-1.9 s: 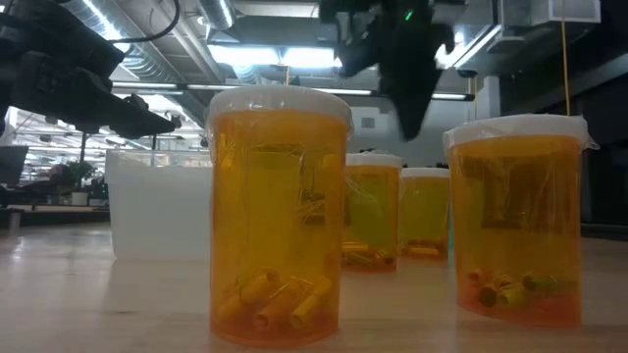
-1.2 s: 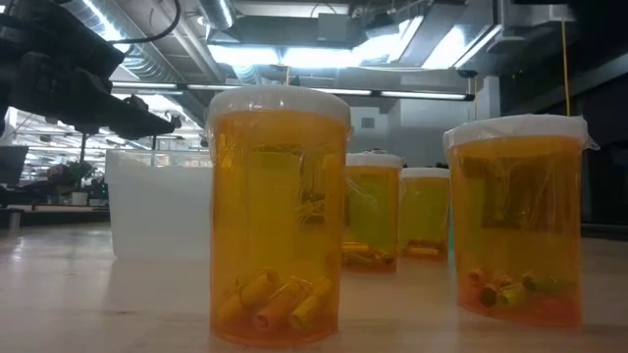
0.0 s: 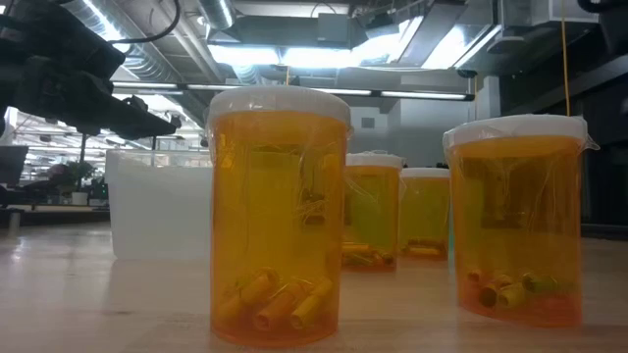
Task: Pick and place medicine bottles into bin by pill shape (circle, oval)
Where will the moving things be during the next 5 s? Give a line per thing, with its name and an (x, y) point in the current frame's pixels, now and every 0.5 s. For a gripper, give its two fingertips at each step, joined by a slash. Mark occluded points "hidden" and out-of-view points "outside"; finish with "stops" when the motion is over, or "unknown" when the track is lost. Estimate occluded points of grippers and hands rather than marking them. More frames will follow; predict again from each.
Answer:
pale pink medicine bottle: hidden hidden hidden hidden hidden (463, 109) (405, 135) hidden hidden hidden hidden
robot's right gripper: outside outside outside outside outside (433, 85)/(430, 88) (402, 149)/(402, 150) (396, 187)/(395, 186) (398, 188)/(396, 188) (389, 167)/(388, 169) (523, 111)/(503, 116)

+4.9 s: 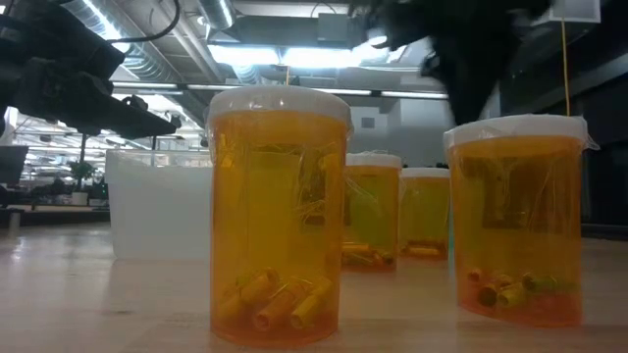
robot's right gripper: (480, 119)/(466, 124) (598, 88)/(575, 95) outside/(608, 160) outside/(602, 158) (562, 133)/(544, 140) (558, 136)/(530, 158) (501, 127)/(482, 145) (510, 123)/(493, 139) (529, 82)/(508, 97) (528, 75)/(508, 89) (520, 82)/(503, 95)

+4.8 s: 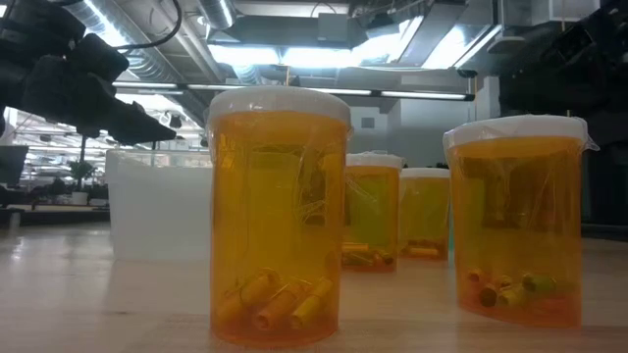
robot's left gripper: (174, 137)/(158, 128) (174, 137)/(158, 128) (174, 137)/(158, 128) (174, 137)/(158, 128) (178, 124)/(166, 103) (181, 71)/(162, 36) outside outside outside outside (311, 90)/(253, 17)

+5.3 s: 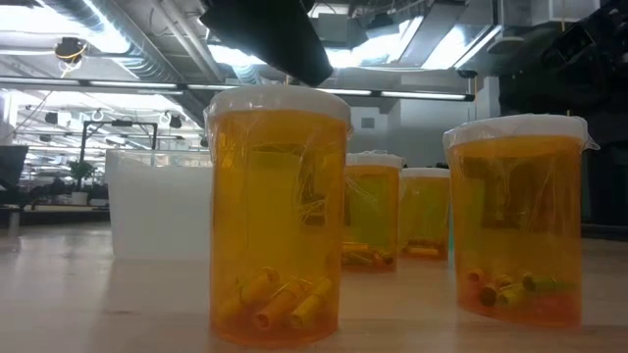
amber pill bottle with white cap: (279, 215) (279, 215) (279, 215) (280, 215) (286, 214) (287, 214) (290, 211) hidden (252, 134) (257, 213) (252, 216)
robot's left gripper: (322, 80)/outside (329, 94)/(289, 19) (313, 105)/(264, 31) (308, 148)/(255, 122) (333, 182)/(294, 177) (339, 191)/(311, 188) (333, 160)/(313, 141) outside (275, 132)/(269, 129) (270, 182)/(268, 181) (269, 185)/(267, 184)

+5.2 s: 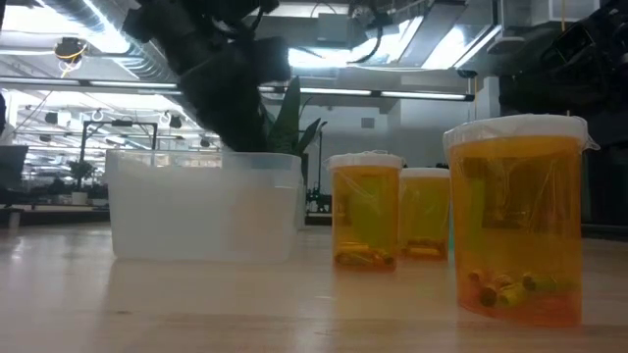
amber pill bottle with white cap: (366, 212) (366, 212) (366, 212) (366, 212) (366, 212) (366, 212) (366, 212) (366, 212) (367, 212) (373, 202) (367, 132)
robot's left gripper: (277, 177)/(276, 175) (318, 105)/(320, 90) outside (457, 14)/outside (433, 39)/(448, 4) (390, 87)/(395, 68) (371, 135)/(378, 116) (346, 165)/(347, 158) (363, 203)/(370, 207) (375, 197)/(387, 198) (405, 100)/(417, 79)

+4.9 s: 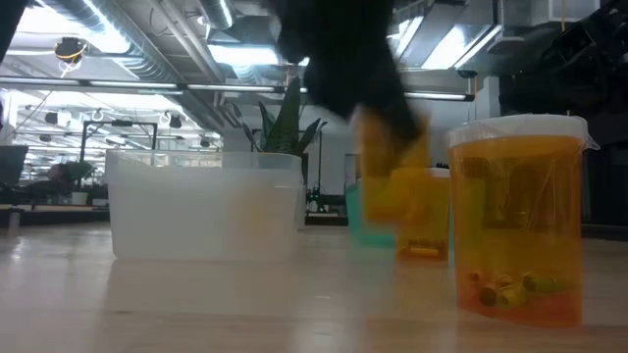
amber pill bottle with white cap: (394, 164) (258, 4) (241, 84) (225, 165) (213, 214) stops
robot's left gripper: (399, 154)/(411, 144) outside (226, 113)/(218, 103) (230, 180)/(227, 177) (218, 183)/(212, 182) (245, 154)/(238, 148) outside outside (522, 87)/(561, 60) (496, 100)/(530, 82) (435, 130)/(460, 123)

